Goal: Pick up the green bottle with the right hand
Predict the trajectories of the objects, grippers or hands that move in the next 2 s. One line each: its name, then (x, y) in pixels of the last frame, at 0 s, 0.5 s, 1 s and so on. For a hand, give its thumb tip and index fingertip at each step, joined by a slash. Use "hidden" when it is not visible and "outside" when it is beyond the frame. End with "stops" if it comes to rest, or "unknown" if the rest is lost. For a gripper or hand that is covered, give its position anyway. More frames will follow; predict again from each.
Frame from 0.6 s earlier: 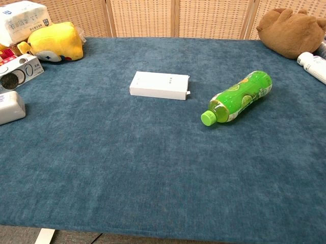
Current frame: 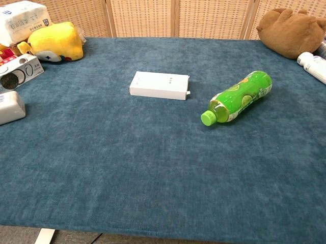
green plastic bottle: (239, 97) (239, 97) (240, 97) (243, 97) (254, 97)
right robot hand: outside (278, 112)/(228, 60) (254, 113)/(208, 74) (250, 119)/(211, 83) (253, 113)/(231, 89)

